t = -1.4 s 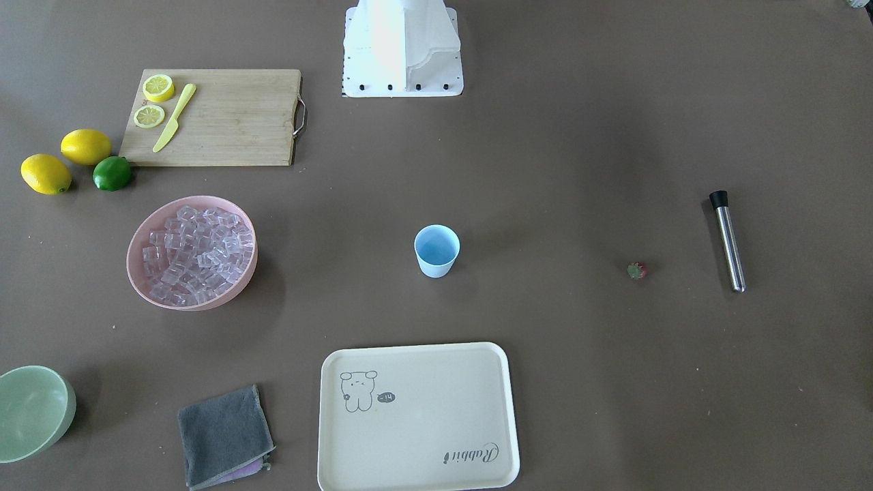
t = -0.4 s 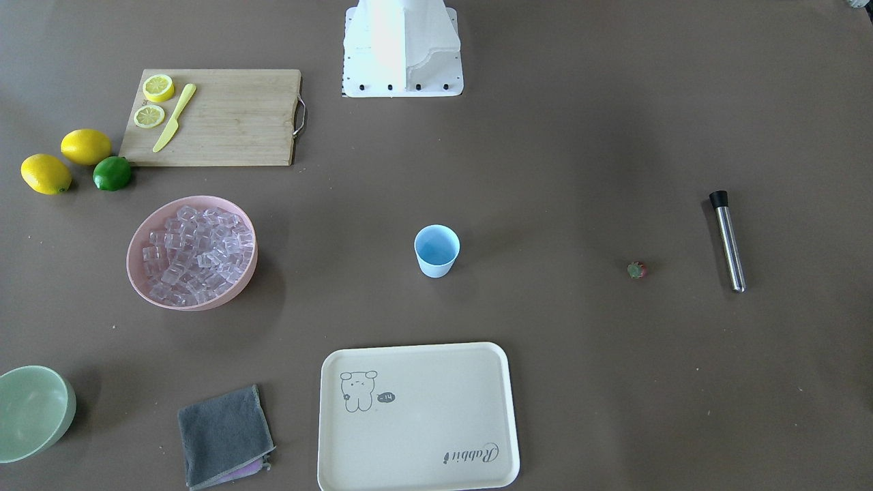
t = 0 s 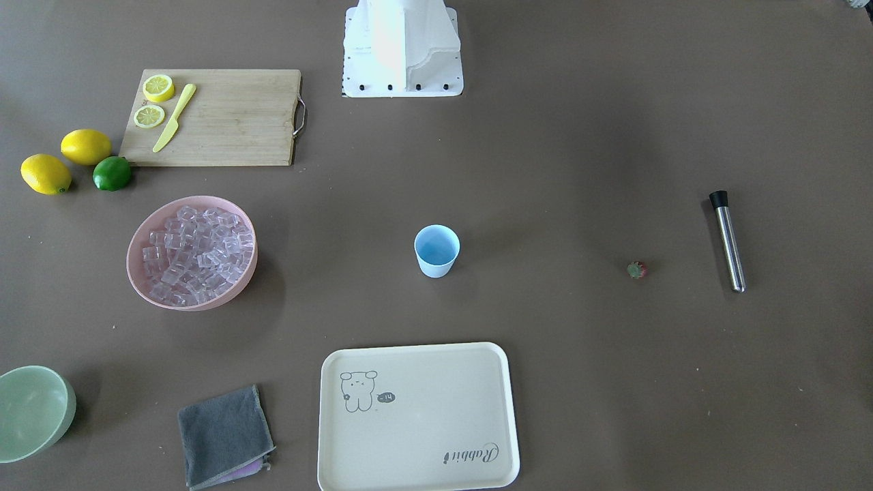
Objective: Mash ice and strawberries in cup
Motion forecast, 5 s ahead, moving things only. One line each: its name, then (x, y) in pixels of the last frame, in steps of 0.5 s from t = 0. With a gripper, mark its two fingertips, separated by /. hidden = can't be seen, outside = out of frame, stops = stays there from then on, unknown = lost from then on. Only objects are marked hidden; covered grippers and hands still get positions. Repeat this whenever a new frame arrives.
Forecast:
robot's right gripper: outside outside (11, 215)/outside (113, 225)/(52, 237) (173, 231)/(117, 240) (190, 235)/(142, 241) (194, 249)/(149, 256) (204, 267)/(160, 274) (199, 273)/(156, 279) (197, 273)/(166, 278) (192, 274)/(176, 276)

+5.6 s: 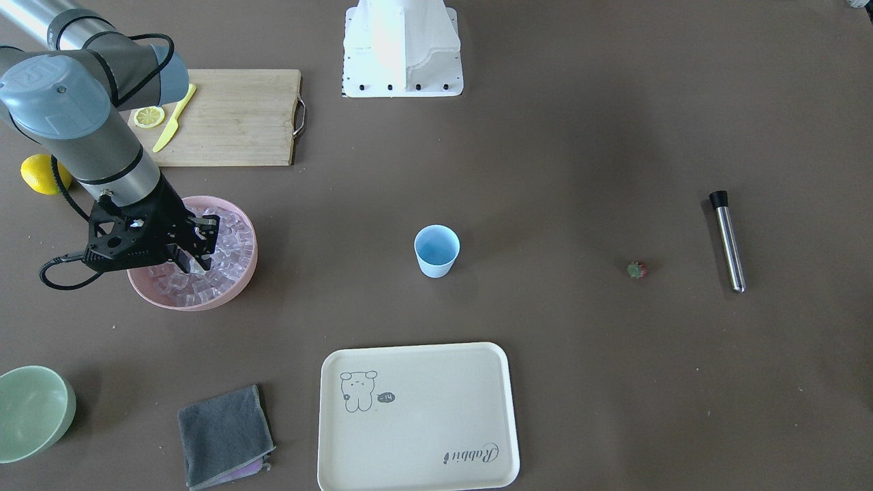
clear ice cube: (195, 266) (297, 251) (398, 236) (431, 244) (443, 256) (436, 259) stops
robot's right gripper: (206, 264)/(189, 267) (303, 247)/(288, 247) (410, 234)/(396, 233) (440, 235)/(425, 233) (454, 231)/(411, 226) (387, 227)/(334, 226) (265, 240)/(209, 245) (214, 249)/(158, 253) (214, 255)/(160, 257) (214, 233)/(165, 235) (210, 224)/(171, 226)

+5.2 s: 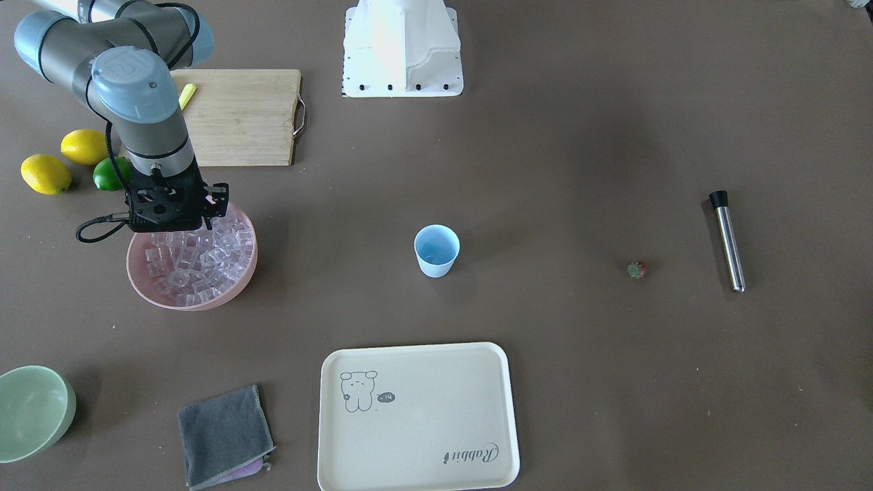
robot's right gripper: (210, 225)/(173, 226) (205, 227)/(181, 228) (196, 228)/(186, 229) (196, 230)/(180, 231) (209, 231)/(168, 232) (207, 233)/(166, 230) (213, 240)/(173, 235) (212, 243)/(172, 238) (206, 244)/(171, 240) stops

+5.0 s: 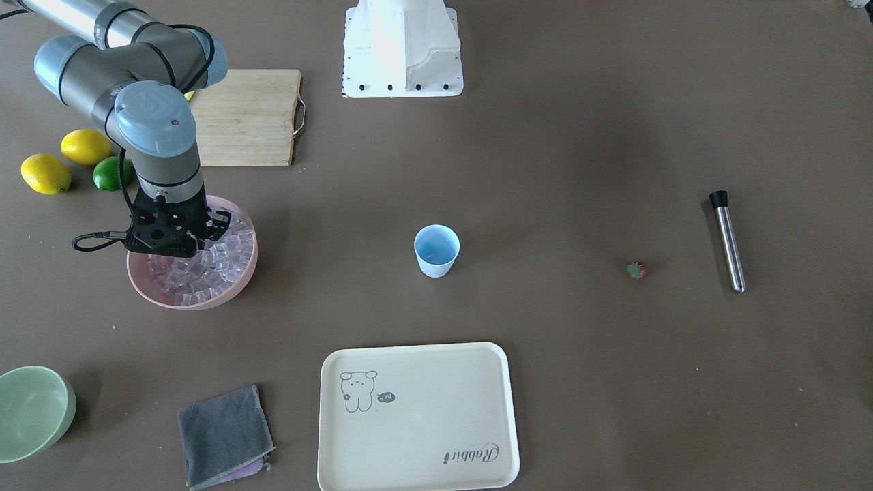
robot's right gripper: (202, 244)/(178, 241) (197, 242)/(183, 241) (205, 239)/(181, 237) (212, 236)/(185, 233) (205, 235)/(189, 233) (194, 235)/(191, 235) (190, 228)/(185, 228) (214, 224)/(177, 221) (215, 225)/(181, 222) (213, 229)/(180, 226) (203, 230)/(188, 228)

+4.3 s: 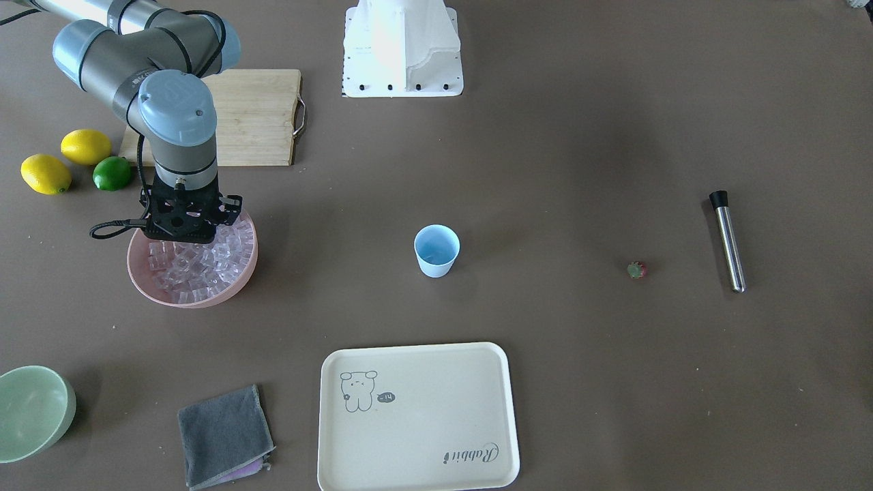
clear ice cube: (199, 243) hidden hidden hidden hidden hidden (418, 247) (433, 248) (441, 249) (437, 251) (434, 253)
robot's right gripper: (214, 228)/(181, 225) (206, 230)/(185, 228) (202, 231)/(188, 230) (204, 238)/(189, 236) (265, 238)/(249, 236) (375, 231)/(360, 230) (429, 252)/(415, 251) (445, 257)/(432, 256) (449, 248)/(435, 247) (435, 229)/(390, 228) (353, 225)/(298, 224)

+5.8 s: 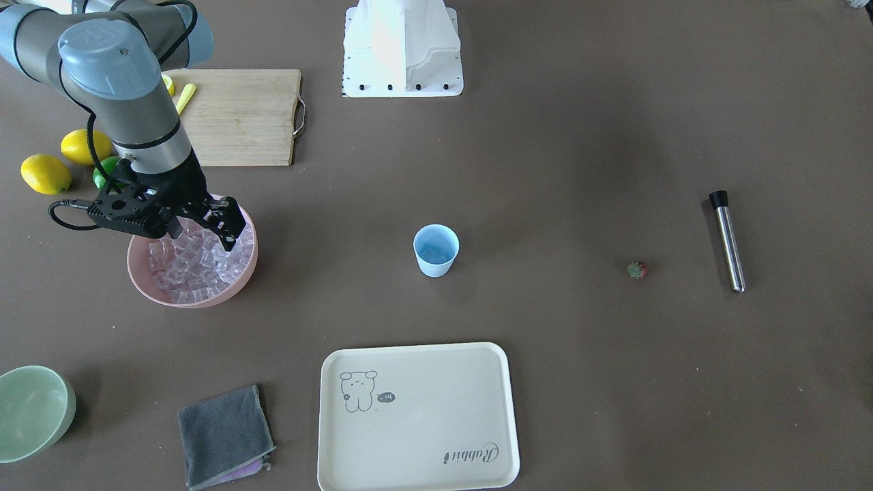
robot's right gripper: (229, 246)/(179, 234) (202, 262)/(161, 236) (214, 257)/(179, 227) (226, 252)/(196, 228) (221, 253)/(198, 234) (217, 253)/(198, 238) (213, 259)/(194, 243) (210, 263)/(191, 247) (208, 262)/(193, 250) (202, 257)/(194, 250) (260, 241)/(250, 235)

